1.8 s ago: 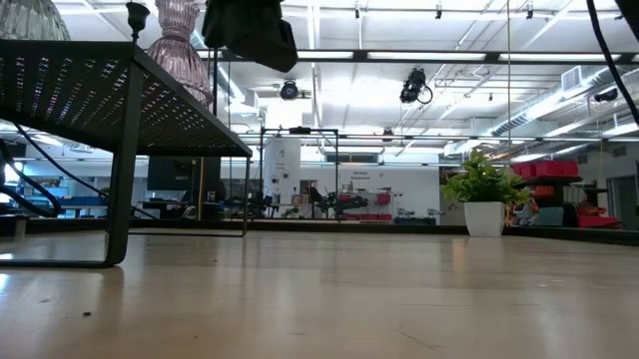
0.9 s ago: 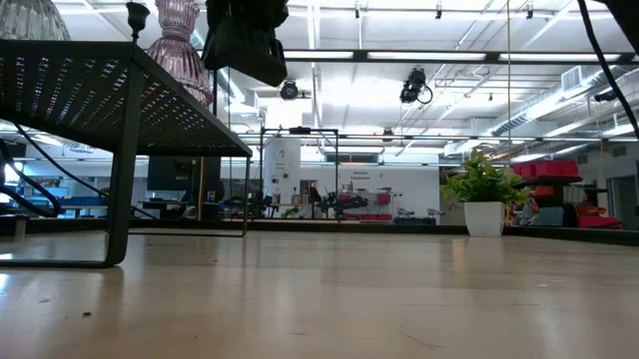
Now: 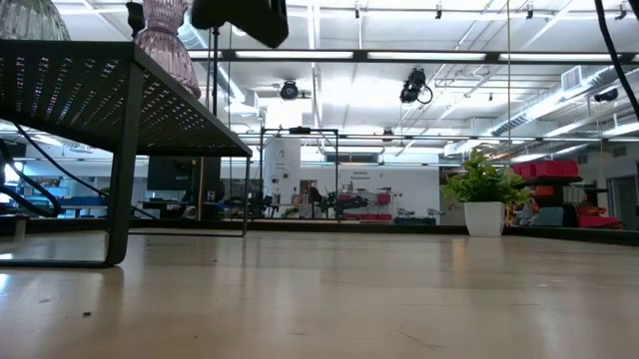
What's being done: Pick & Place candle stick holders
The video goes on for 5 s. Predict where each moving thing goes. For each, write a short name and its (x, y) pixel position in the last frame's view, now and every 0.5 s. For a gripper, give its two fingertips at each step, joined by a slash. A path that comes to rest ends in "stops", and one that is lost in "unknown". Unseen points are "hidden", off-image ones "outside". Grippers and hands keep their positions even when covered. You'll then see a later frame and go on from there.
pink ribbed glass candle holder: (164, 48) (163, 48) (133, 35) stops
right gripper: (194, 24)/(205, 26) (186, 45)/(197, 47) (171, 24)/(188, 28) (237, 58)/(247, 63) (319, 59)/(326, 61) (401, 59)/(406, 59) (483, 60)/(486, 58) (483, 66)/(486, 64) (484, 69)/(487, 63) (497, 45)/(501, 41) (500, 43)/(504, 39)
left gripper: outside outside outside outside outside outside (122, 7)/(118, 4) (104, 8)/(100, 5) (88, 8)/(84, 5) (102, 32)/(88, 11) (109, 32)/(101, 10)

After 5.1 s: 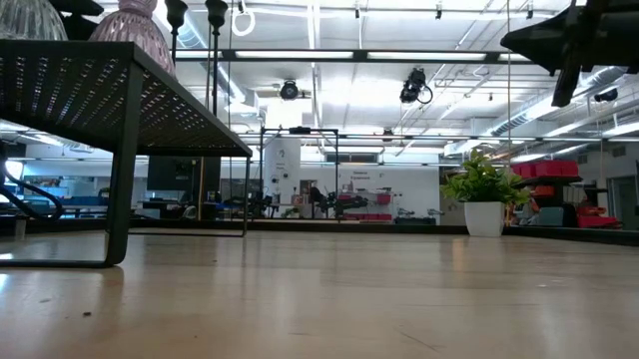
right gripper: (500, 43)/(504, 39) (511, 33)/(515, 30) (521, 28)/(525, 25) (524, 41)/(528, 37) (526, 49)/(530, 46) (528, 56)/(531, 53) (519, 51)/(522, 48) (504, 50)/(508, 47) (503, 67)/(507, 63) stops

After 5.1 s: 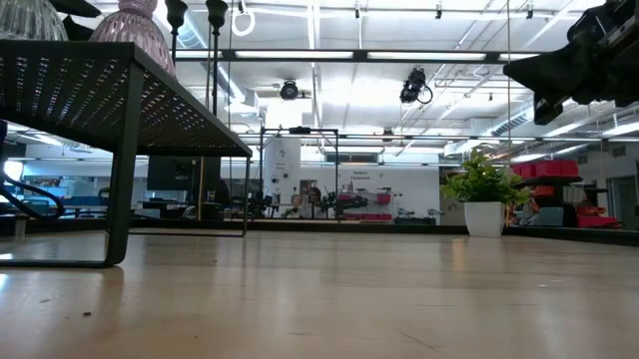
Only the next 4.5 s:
left gripper: (104, 36)/(101, 13) (114, 34)/(117, 12) (114, 52)/(110, 39) (115, 62)/(106, 56) (124, 54)/(115, 48) (120, 65)/(110, 60) stops

